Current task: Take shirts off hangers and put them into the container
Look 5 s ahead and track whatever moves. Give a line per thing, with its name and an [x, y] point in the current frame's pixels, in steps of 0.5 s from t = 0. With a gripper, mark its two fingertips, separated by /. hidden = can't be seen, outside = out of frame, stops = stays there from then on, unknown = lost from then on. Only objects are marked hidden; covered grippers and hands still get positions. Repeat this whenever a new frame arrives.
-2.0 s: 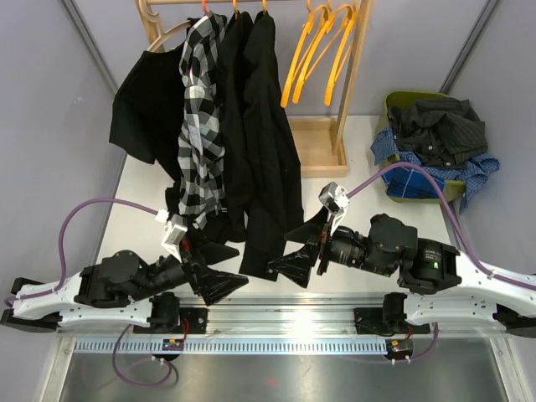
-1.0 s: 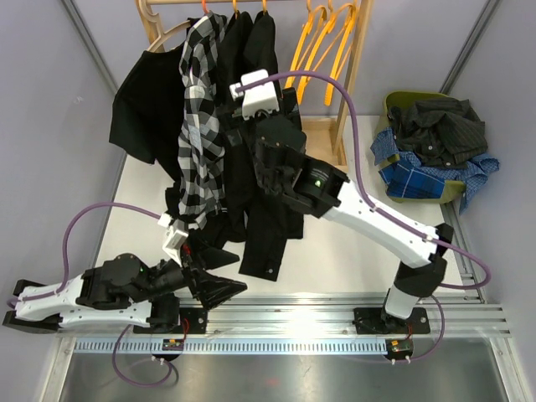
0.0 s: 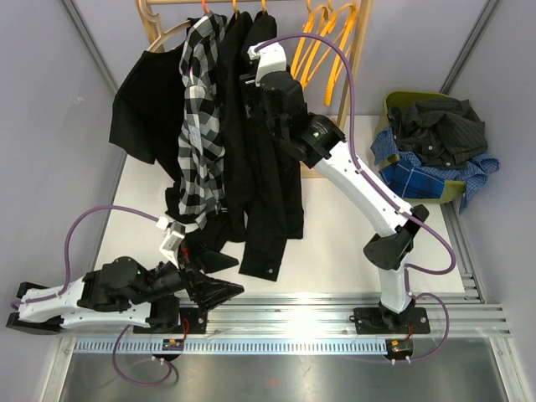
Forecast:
black button-up shirt: [271, 155] [271, 155] [271, 155] [272, 157] [273, 158] [278, 156] [286, 159] [294, 183] [301, 227] [303, 233] [306, 239]
orange plastic hanger: [265, 52] [265, 52] [265, 52] [263, 52] [262, 49] [268, 56] [278, 84] [284, 141] [284, 215] [285, 220] [286, 224]
robot's left gripper: [238, 262]/[244, 287] [242, 265]/[248, 289] [243, 265]/[248, 290] [243, 266]/[248, 290] [243, 266]/[248, 290] [244, 267]/[249, 291] [248, 268]/[256, 292] [236, 241]/[252, 261] [245, 207]/[271, 216] [274, 198]/[296, 199] [285, 200]/[303, 201]
robot's right gripper: [251, 94]/[273, 89] [247, 93]/[276, 86] [244, 85]/[271, 79] [250, 84]/[274, 80] [264, 85]/[269, 84] [274, 50]/[280, 49] [294, 68]/[300, 67] [329, 162]/[333, 160] [331, 232]/[334, 229] [339, 237]/[341, 234] [335, 236]/[337, 233]

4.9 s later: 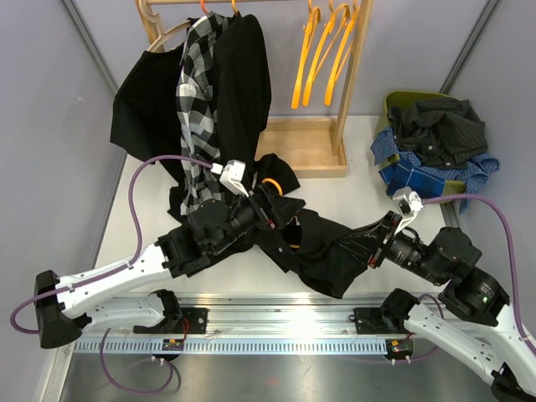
black button-up shirt: [306, 239] [306, 237] [303, 227] [311, 234] [318, 247] [309, 252] stops
orange plastic hanger: [286, 224] [286, 223] [282, 203] [265, 207] [256, 228] [260, 235] [264, 239] [268, 241] [272, 232] [319, 204] [332, 156]
robot's left gripper: [284, 200]/[303, 201] [292, 200]/[292, 200] [283, 174]/[284, 174] [262, 173]/[262, 174] [253, 203]/[253, 203] [246, 206]/[247, 206] [263, 217]/[264, 217] [269, 217]/[270, 217] [276, 207]/[277, 207] [258, 230]/[272, 230] [262, 266]/[272, 267]
robot's right gripper: [336, 236]/[338, 234] [338, 231]/[340, 228] [328, 237]/[336, 229] [359, 236]/[359, 236] [388, 221]/[388, 221] [360, 219]/[360, 219] [362, 210]/[376, 209] [327, 239]/[336, 233] [324, 243]/[326, 241] [365, 230]/[368, 228] [375, 195]/[379, 193]

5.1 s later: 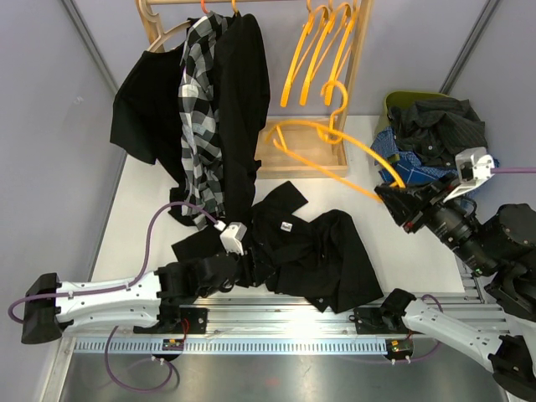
black button-up shirt: [308, 254] [308, 254] [308, 254] [308, 254] [308, 254] [308, 254] [307, 255] [319, 250] [344, 240] [400, 203] [439, 130]
orange plastic hanger: [333, 149] [315, 118] [297, 86] [278, 55] [277, 58] [276, 60] [271, 60] [270, 60] [275, 60] [277, 60] [282, 60]
robot's left gripper: [262, 267]/[273, 269] [265, 271]/[274, 272] [263, 273]/[272, 274] [260, 272]/[267, 273] [255, 272]/[263, 273] [239, 267]/[252, 268] [226, 264]/[242, 265] [220, 265]/[235, 265] [222, 265]/[235, 265] [227, 262]/[241, 262] [228, 259]/[241, 259]
robot's right gripper: [377, 184]/[381, 182] [347, 110]/[352, 110] [297, 77]/[302, 77] [284, 69]/[289, 69] [283, 123]/[313, 119] [278, 204]/[309, 196] [267, 266]/[294, 259] [285, 259]/[285, 259] [345, 227]/[345, 227] [434, 163]/[434, 163] [490, 28]/[490, 28]

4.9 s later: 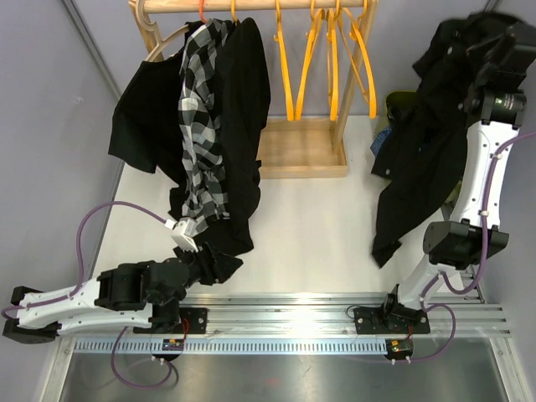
black button-up shirt: [433, 134] [485, 101] [438, 138] [436, 157] [435, 157] [439, 159] [441, 160] stops
robot's left gripper: [228, 259]/[241, 260] [224, 258]/[237, 258] [228, 259]/[242, 259] [232, 260]/[243, 260] [227, 260]/[240, 260] [218, 258]/[232, 259] [215, 255]/[234, 260] [219, 252]/[238, 258] [222, 252]/[242, 259] stops
robot's right gripper: [486, 41]/[486, 41] outside [452, 98]/[452, 98] [428, 147]/[428, 147] [422, 139]/[434, 156] [437, 83]/[465, 105] [379, 142]/[404, 131] [369, 176]/[374, 144] [394, 214]/[428, 168] [375, 209]/[403, 181] [420, 208]/[471, 204]

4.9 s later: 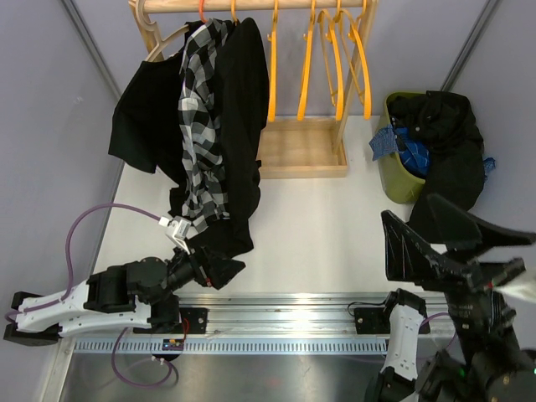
robot's left gripper: [226, 255]/[244, 262] [224, 255]/[241, 262] [229, 256]/[247, 263] [236, 255]/[256, 263] [234, 254]/[254, 261] [232, 253]/[252, 260] [219, 252]/[238, 257] [212, 252]/[229, 256] [213, 254]/[230, 258] [214, 255]/[231, 259] [211, 255]/[226, 259]
robot's right gripper: [393, 208]/[436, 192] [471, 176]/[507, 206] [443, 179]/[479, 200] [421, 170]/[457, 183] [346, 188]/[370, 173] [291, 223]/[284, 195] [199, 226]/[218, 191] [196, 137]/[233, 120] [230, 83]/[265, 80] [212, 100]/[244, 94] [232, 106]/[237, 105]

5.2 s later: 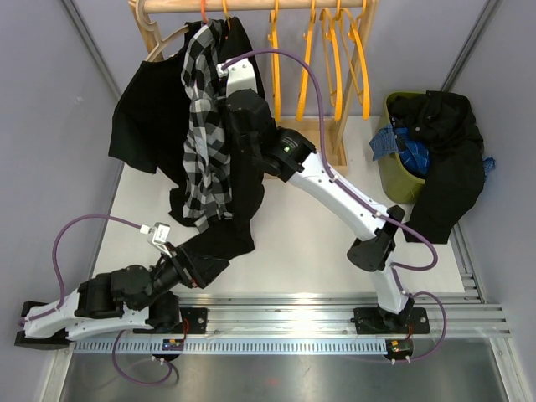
black long-sleeved shirt: [238, 147] [254, 151] [265, 192] [276, 229] [283, 241] [283, 243] [285, 243] [288, 235] [287, 223] [289, 248] [289, 250]
orange plastic hanger: [234, 57] [251, 49] [253, 124] [256, 193] [264, 226] [262, 232] [266, 234] [262, 218] [248, 188] [237, 231] [218, 238]
black and white checkered shirt: [206, 128] [199, 124] [208, 123] [214, 121] [213, 121] [213, 121] [213, 121] [213, 121] [213, 121] [212, 119] [208, 120]
robot's left gripper: [212, 257]/[227, 260] [212, 257]/[227, 260] [211, 255]/[228, 259] [234, 237]/[254, 245] [236, 214]/[257, 213] [246, 203]/[268, 201] [273, 205]/[283, 204] [276, 206]/[277, 206] [251, 156]/[253, 156] [243, 207]/[245, 207] [205, 213]/[206, 213]
robot's right gripper: [238, 103]/[243, 101] [259, 57]/[265, 56] [266, 133]/[271, 129] [300, 224]/[303, 220] [315, 240]/[318, 236] [311, 243]/[314, 240] [319, 238]/[321, 234] [322, 230]/[325, 227] [329, 237]/[333, 232] [361, 228]/[361, 228] [400, 207]/[400, 207]

